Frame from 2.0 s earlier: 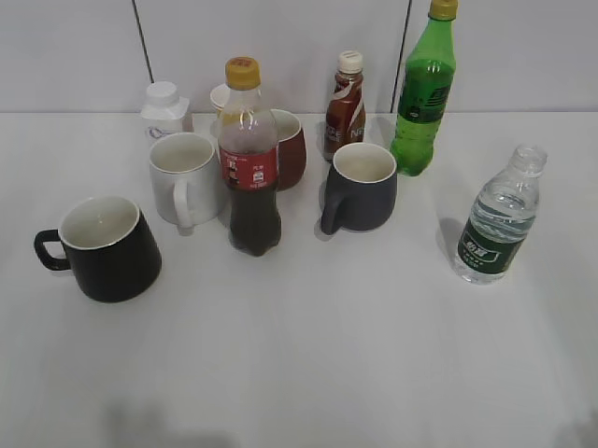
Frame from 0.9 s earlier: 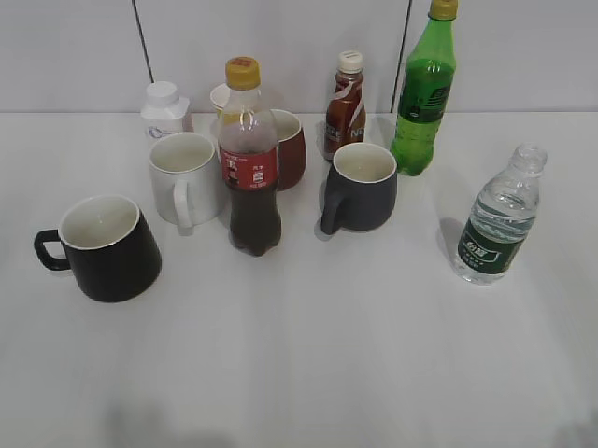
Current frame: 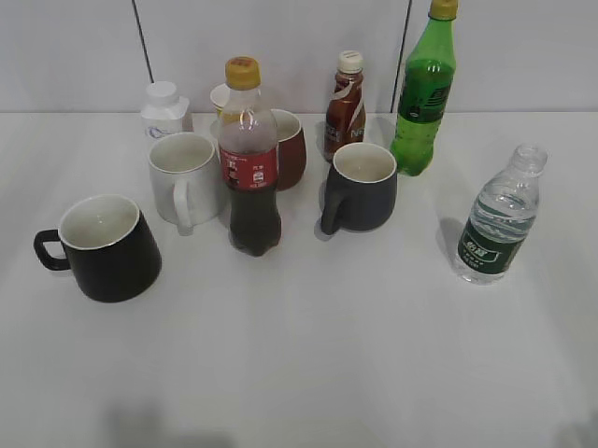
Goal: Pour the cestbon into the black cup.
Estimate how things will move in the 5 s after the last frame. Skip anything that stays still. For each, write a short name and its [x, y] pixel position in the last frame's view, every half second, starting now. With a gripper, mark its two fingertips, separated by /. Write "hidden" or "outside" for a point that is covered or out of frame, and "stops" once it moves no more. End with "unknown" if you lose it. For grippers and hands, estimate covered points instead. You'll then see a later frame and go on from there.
black mug: [106, 248] [106, 248] [106, 248] [106, 248] [106, 248] [106, 248] [113, 245] [92, 230] [74, 219] [68, 216] [69, 216]
robot's left gripper: outside outside outside/[16, 253] [15, 259]/[47, 264] [26, 263]/[57, 267] [47, 248]/[74, 252] [71, 236]/[76, 237] [54, 198]/[58, 199] [26, 179]/[30, 180] stops
robot's right gripper: outside outside outside outside outside outside outside outside outside [563, 260]/outside [495, 277]/[544, 268]

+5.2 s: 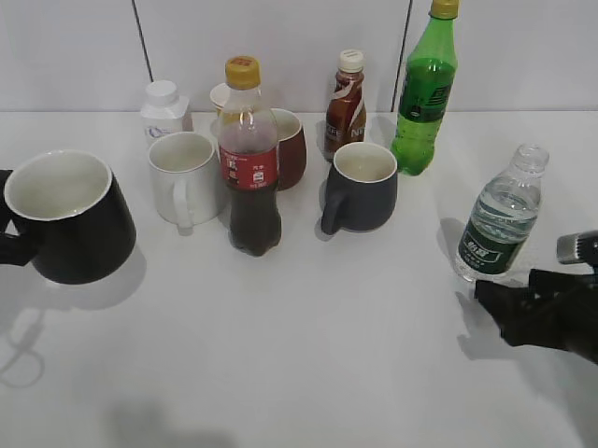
black mug: [69, 217] [71, 218] [80, 222] [130, 222] [197, 222] [253, 223] [289, 242] [297, 235] [300, 232] [301, 242] [287, 226]
clear Cestbon water bottle: [500, 217] [501, 217] [505, 210] [513, 191] [472, 154] [443, 123] [425, 124] stops
robot's left gripper: [27, 179]/[31, 180] [28, 179]/[33, 180] [40, 182]/[44, 183] [100, 174]/[104, 177] [171, 171]/[175, 174] [228, 163]/[232, 166] [259, 190]/[263, 193] [266, 177]/[269, 180] [270, 169]/[273, 172] [272, 183]/[275, 186] [277, 171]/[281, 174]
robot's right gripper: [482, 289]/[530, 280] [471, 260]/[517, 250] [465, 210]/[500, 199] [468, 197]/[507, 175] [424, 169]/[458, 129] [407, 146]/[425, 92] [392, 151]/[394, 95] [394, 151]/[393, 94] [403, 147]/[395, 92] [405, 144]/[394, 90] [391, 149]/[390, 92]

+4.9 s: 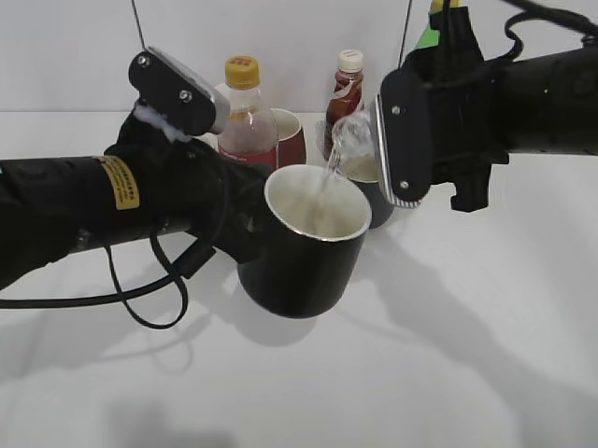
black mug: [302, 241] [240, 181] [162, 135] [120, 174] [114, 216] [110, 243] stops
clear Cestbon water bottle: [423, 123] [449, 129] [481, 139] [490, 165] [481, 189] [473, 212] [470, 218] stops
robot's left gripper: [273, 180]/[277, 183] [276, 159]/[280, 162] [116, 94]/[120, 95] [24, 147]/[29, 147] [59, 206]/[63, 206] [71, 223]/[75, 223] [60, 236]/[80, 237] [41, 227]/[73, 229] outside/[28, 180] outside outside
robot's right gripper: [395, 146]/[389, 90] [361, 135]/[388, 86] [440, 147]/[484, 131] [439, 148]/[481, 136] [433, 179]/[472, 171] [436, 211]/[475, 204] [434, 213]/[472, 205] [436, 188]/[486, 175] [494, 84]/[557, 67] outside outside

